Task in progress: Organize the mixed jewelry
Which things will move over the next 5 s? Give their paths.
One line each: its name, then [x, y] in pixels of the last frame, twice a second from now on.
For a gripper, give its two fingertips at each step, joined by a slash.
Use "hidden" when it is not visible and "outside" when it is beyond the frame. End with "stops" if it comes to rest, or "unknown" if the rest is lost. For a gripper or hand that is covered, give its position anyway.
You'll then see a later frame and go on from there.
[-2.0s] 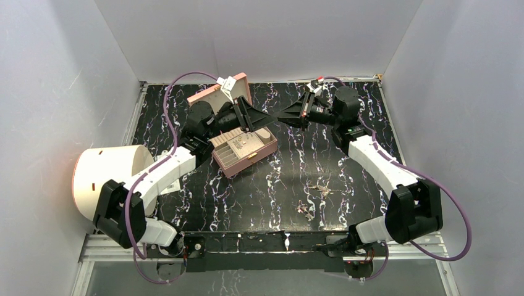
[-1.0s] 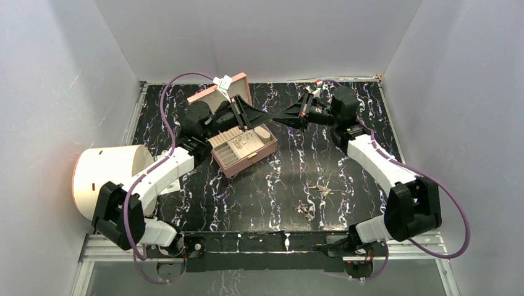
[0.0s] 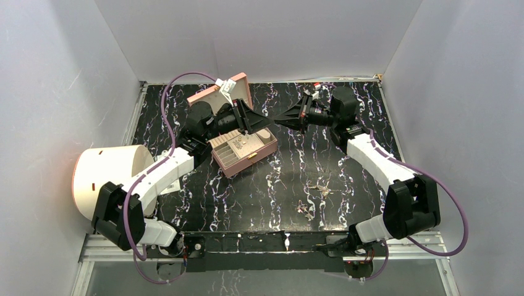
small earring: [273, 121] [272, 122] [271, 123] [272, 123] [272, 124] [273, 124] [273, 124] [273, 125] [273, 125] [272, 129] [263, 130]
robot's right gripper: [273, 119]/[273, 119] [272, 120]/[272, 120] [272, 121]/[272, 121] [272, 121]/[272, 121] [271, 122]/[271, 122] [271, 122]/[271, 122] [271, 122]/[271, 122] [271, 123]/[271, 123] [271, 123]/[271, 123] [277, 117]/[277, 123] [285, 124]/[286, 130]

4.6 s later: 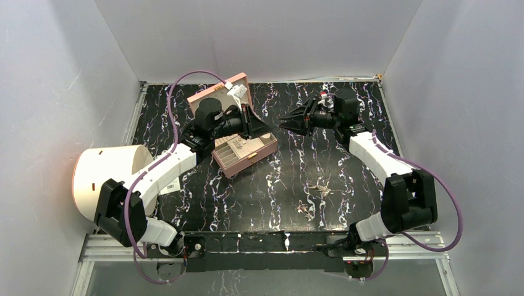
small earring: [272, 129] [261, 131] [250, 134] [246, 139] [247, 145] [248, 147] [247, 149] [250, 141] [249, 141] [249, 144] [248, 146]
robot's left gripper: [271, 129]/[273, 129] [259, 130]/[261, 129] [246, 135]/[248, 134] [238, 141]/[241, 139] [243, 145]/[246, 144] [246, 147]/[248, 145] [245, 149]/[248, 148] [248, 141]/[250, 139] [248, 142]/[250, 140] [246, 147]/[248, 145] [245, 148]/[248, 145]
robot's right gripper: [279, 118]/[280, 124] [286, 128]/[287, 134] [290, 145]/[292, 150] [292, 151]/[294, 156] [294, 155]/[295, 160] [298, 154]/[299, 159] [300, 153]/[303, 158] [302, 152]/[305, 157] stops

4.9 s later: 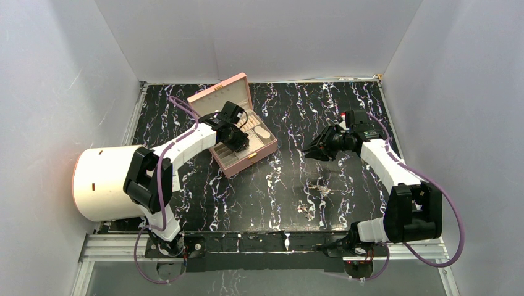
small earring: [248, 146] [247, 146] [247, 147] [247, 147] [247, 147] [247, 147] [248, 146] [250, 142] [250, 132] [252, 126] [253, 123]
robot's left gripper: [245, 148]/[247, 146] [244, 149]/[248, 145] [239, 142]/[245, 137] [243, 142]/[250, 138] [243, 144]/[248, 142] [244, 145]/[247, 144] [245, 145]/[247, 144] [246, 141]/[247, 140] [247, 134]/[248, 133] [249, 125]/[250, 124] [251, 122]/[251, 121]
robot's right gripper: [302, 150]/[305, 155] [303, 150]/[306, 154] [296, 138]/[300, 142] [294, 143]/[299, 146] [295, 144]/[300, 147] [296, 143]/[301, 146] [296, 143]/[301, 146] [277, 132]/[284, 139] [265, 128]/[270, 137] [260, 122]/[262, 134] [257, 117]/[257, 129]

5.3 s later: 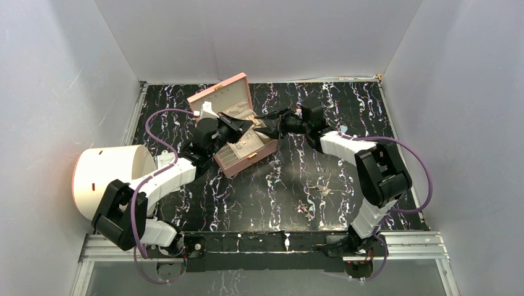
small earring: [254, 123] [254, 123] [254, 124] [254, 127] [253, 132] [250, 134] [247, 136] stops
robot's left gripper: [251, 122]/[252, 121] [252, 121]/[252, 121] [252, 121]/[252, 120] [244, 129]/[249, 122] [222, 134]/[234, 124] [209, 152]/[226, 142] [211, 158]/[229, 150] stops
robot's right gripper: [255, 118]/[255, 128] [255, 121]/[255, 124] [255, 122]/[255, 123] [256, 127]/[256, 128] [257, 126]/[258, 127] [246, 138]/[247, 138] stops

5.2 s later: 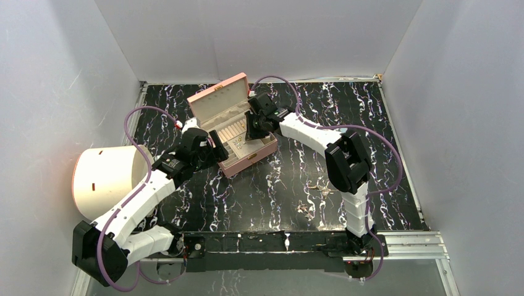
thin gold chain necklace: [323, 190] [323, 190] [323, 190] [323, 190] [323, 190] [323, 190] [323, 190] [322, 189] [314, 184] [305, 178] [305, 178]
robot's left gripper: [208, 160]/[227, 152] [208, 160]/[226, 152] [207, 158]/[225, 150] [208, 143]/[226, 134] [218, 138]/[233, 127] [222, 140]/[237, 130] [220, 139]/[236, 130] [217, 137]/[234, 129] stops
robot's right gripper: [247, 138]/[248, 138] [247, 139]/[248, 139] [245, 134]/[252, 134] [283, 131]/[294, 134] [315, 178]/[324, 181] [308, 179]/[315, 178] [309, 184]/[312, 183] [313, 180]/[313, 180] [296, 170]/[296, 170] stops

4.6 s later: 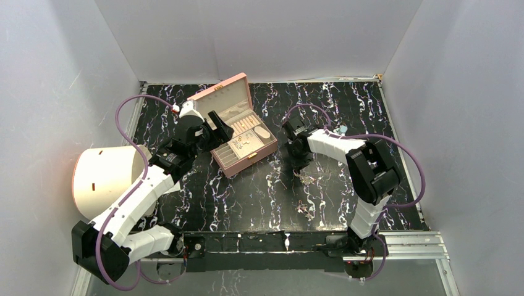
thin gold chain necklace: [305, 178] [305, 178] [305, 178] [305, 179] [305, 179] [306, 179] [305, 173] [289, 148] [283, 140] [272, 131] [272, 132]
robot's left gripper: [215, 137]/[232, 129] [215, 137]/[232, 129] [215, 137]/[232, 129] [215, 137]/[232, 129] [215, 138]/[232, 129] [217, 137]/[234, 129] [217, 128]/[235, 122] [226, 118]/[243, 116] [250, 113]/[262, 119] [261, 115]/[269, 121] [275, 128]/[276, 131]
robot's right gripper: [296, 169]/[298, 169] [297, 170]/[298, 170] [298, 169]/[300, 169] [298, 172]/[300, 172] [298, 170]/[300, 170] [299, 169]/[299, 169] [301, 153]/[301, 153] [295, 136]/[295, 136] [284, 118]/[284, 118] [273, 110]/[273, 110] [271, 115]/[271, 115]

